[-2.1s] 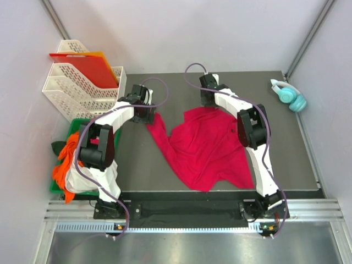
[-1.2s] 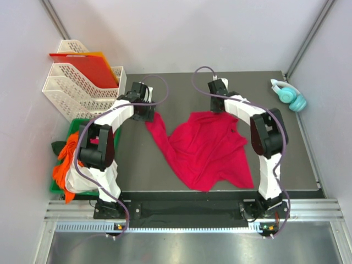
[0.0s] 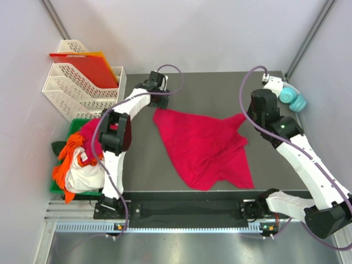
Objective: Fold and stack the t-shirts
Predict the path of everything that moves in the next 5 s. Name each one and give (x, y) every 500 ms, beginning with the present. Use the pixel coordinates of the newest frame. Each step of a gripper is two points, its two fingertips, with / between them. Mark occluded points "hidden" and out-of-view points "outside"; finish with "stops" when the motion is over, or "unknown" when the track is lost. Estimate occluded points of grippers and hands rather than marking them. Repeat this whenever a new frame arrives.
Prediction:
red t-shirt: (204, 146) (204, 146) (204, 147) (204, 147) (204, 138) (206, 101) (200, 95) (191, 118) (198, 88) (197, 79) (186, 112)
robot's left gripper: (152, 105)/(164, 108) (153, 102)/(163, 104) (153, 108)/(163, 109) (159, 109)/(159, 110) (154, 104)/(154, 104) (116, 49)/(116, 49) (87, 66)/(87, 66) (107, 73)/(107, 73) (119, 31)/(119, 31) (112, 60)/(112, 60) (63, 65)/(63, 65)
robot's right gripper: (253, 108)/(253, 108) (251, 110)/(251, 110) (246, 109)/(246, 109) (243, 109)/(243, 109) (245, 89)/(245, 89) (270, 53)/(270, 53) (308, 52)/(308, 52) (275, 52)/(275, 52) (269, 23)/(269, 23) (264, 53)/(264, 53) (289, 51)/(289, 51)

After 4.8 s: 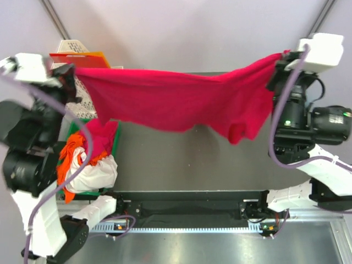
red t-shirt: (187, 98) (183, 143) (190, 142) (186, 140) (181, 127) (180, 127) (180, 127) (179, 128) (178, 134) (177, 136) (177, 137)
robot's left gripper: (72, 62)/(72, 62) (99, 85)/(99, 85) (127, 105)/(127, 105) (132, 101)/(132, 101) (128, 82)/(128, 82) (130, 86)/(130, 86) (130, 85)/(130, 85) (126, 90)/(126, 90) (126, 98)/(126, 98) (121, 98)/(121, 98) (122, 104)/(122, 104)
robot's right gripper: (285, 55)/(285, 55) (277, 51)/(277, 51) (250, 71)/(250, 71) (229, 70)/(229, 70) (223, 68)/(223, 68) (221, 70)/(221, 70) (223, 70)/(223, 70) (222, 75)/(222, 75) (218, 101)/(218, 101) (225, 115)/(225, 115) (230, 126)/(230, 126)

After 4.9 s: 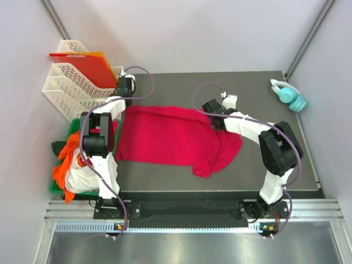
robot's left gripper: (122, 103)/(122, 103) (123, 107)/(123, 107) (125, 107)/(125, 107) (125, 107)/(125, 107) (123, 98)/(123, 98) (124, 111)/(124, 111) (125, 117)/(125, 117) (121, 116)/(126, 117) (123, 103)/(134, 104) (132, 107)/(141, 108) (133, 107)/(142, 109)
robot's right gripper: (229, 126)/(229, 126) (231, 131)/(231, 131) (233, 136)/(233, 136) (233, 139)/(233, 139) (234, 138)/(234, 138) (238, 139)/(238, 139) (237, 143)/(237, 143) (235, 143)/(237, 144) (218, 109)/(229, 113) (219, 121)/(227, 122) (222, 120)/(229, 122)

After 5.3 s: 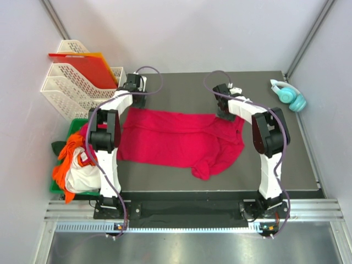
red t-shirt: (181, 140) (188, 132) (190, 129) (191, 129) (191, 129) (191, 127) (191, 123) stops
robot's left gripper: (133, 106)/(141, 108) (136, 102)/(144, 104) (137, 97)/(146, 98) (135, 99)/(142, 100) (141, 113)/(145, 114) (144, 105)/(148, 106) (144, 98)/(149, 99) (141, 98)/(149, 100) (135, 109)/(143, 111) (137, 127)/(144, 129) (139, 129)/(145, 130)
robot's right gripper: (224, 118)/(231, 120) (229, 105)/(236, 108) (229, 101)/(236, 104) (230, 102)/(237, 105) (232, 105)/(239, 107) (232, 105)/(240, 107) (232, 101)/(240, 103) (233, 89)/(242, 92) (223, 113)/(233, 115) (220, 146)/(230, 148) (222, 153)/(231, 155)

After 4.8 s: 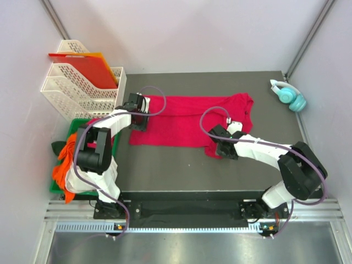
robot's right gripper: (223, 153)/(232, 155) (223, 150)/(231, 152) (225, 151)/(233, 153) (223, 150)/(230, 153) (225, 151)/(225, 151) (239, 162)/(239, 162) (250, 162)/(251, 162) (227, 150)/(232, 152) (217, 161)/(226, 163) (230, 129)/(234, 131) (226, 124)/(230, 124)

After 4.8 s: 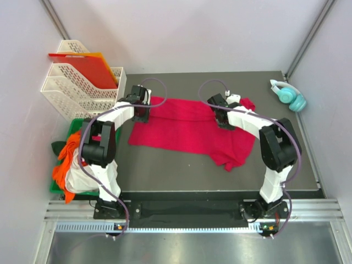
red t-shirt: (195, 128) (195, 127) (195, 124) (196, 117) stops
robot's left gripper: (141, 121)/(146, 122) (142, 123)/(147, 124) (142, 122)/(147, 123) (145, 113)/(150, 114) (141, 110)/(148, 111) (134, 133)/(141, 134) (135, 134)/(141, 136) stops
robot's right gripper: (227, 127)/(231, 127) (226, 121)/(230, 122) (224, 113)/(228, 114) (222, 103)/(226, 104) (223, 92)/(230, 94) (222, 126)/(229, 127) (230, 150)/(236, 153) (230, 157)/(236, 160) (229, 155)/(235, 159) (235, 156)/(241, 159) (235, 153)/(240, 156)

